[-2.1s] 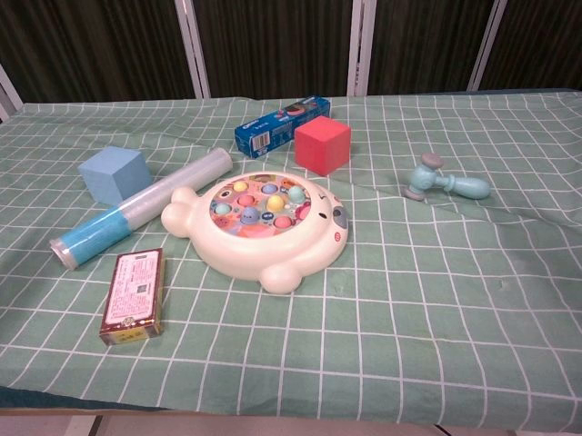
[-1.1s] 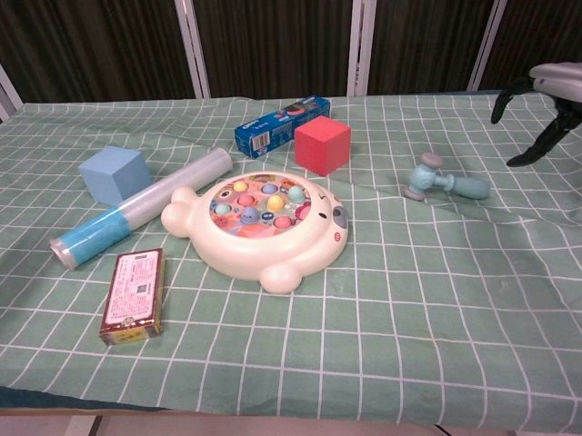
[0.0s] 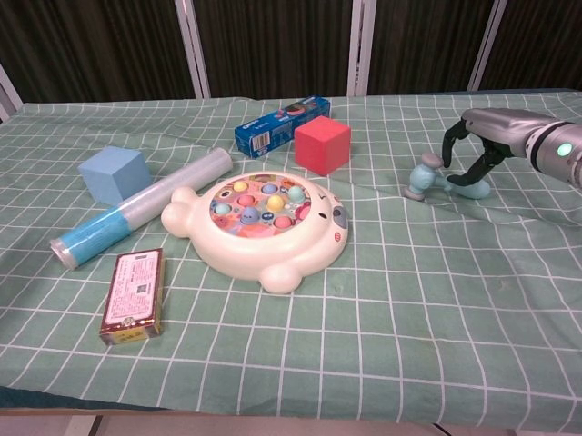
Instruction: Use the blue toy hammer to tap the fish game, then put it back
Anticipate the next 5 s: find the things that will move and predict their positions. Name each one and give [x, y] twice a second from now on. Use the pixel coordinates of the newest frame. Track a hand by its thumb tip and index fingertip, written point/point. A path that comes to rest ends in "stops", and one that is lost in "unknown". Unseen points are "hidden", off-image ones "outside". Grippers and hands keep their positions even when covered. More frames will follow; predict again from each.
blue toy hammer: [444, 181] [444, 181] [444, 181] [444, 181] [443, 181] [442, 182] [442, 182] [433, 172] [376, 146] [300, 166] [281, 175]
five-fingered robot hand: [447, 178]/[447, 167] [441, 181]/[441, 172] [438, 184]/[439, 175] [438, 184]/[439, 175] [437, 185]/[438, 176] [434, 187]/[437, 177] [433, 188]/[436, 177] [423, 178]/[427, 167] [366, 155]/[365, 141] [290, 177]/[276, 159] [272, 187]/[257, 168]

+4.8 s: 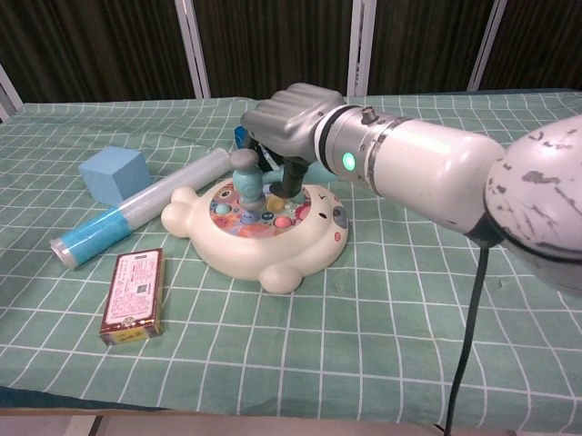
blue toy hammer: [279, 177] [285, 172] [304, 174] [314, 158] [323, 168] [359, 127] [446, 139] [470, 166] [460, 185] [465, 190] [474, 191]
five-fingered robot hand: [270, 188]/[255, 170] [275, 184]/[261, 165] [292, 185]/[279, 166] [303, 169]/[292, 150] [313, 178]/[303, 159] [347, 138]/[343, 122] [435, 148]/[434, 133] [459, 174]/[460, 159] [449, 194]/[449, 176] [454, 202]/[455, 181] [461, 206]/[464, 184]

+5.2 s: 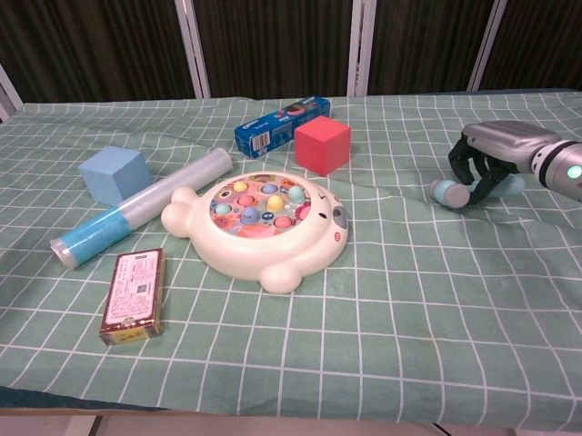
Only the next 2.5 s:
five-fingered robot hand: [462, 204]/[466, 183] [457, 195]/[457, 174] [461, 186]/[458, 163] [462, 183]/[459, 160] [479, 165]/[467, 126] outside

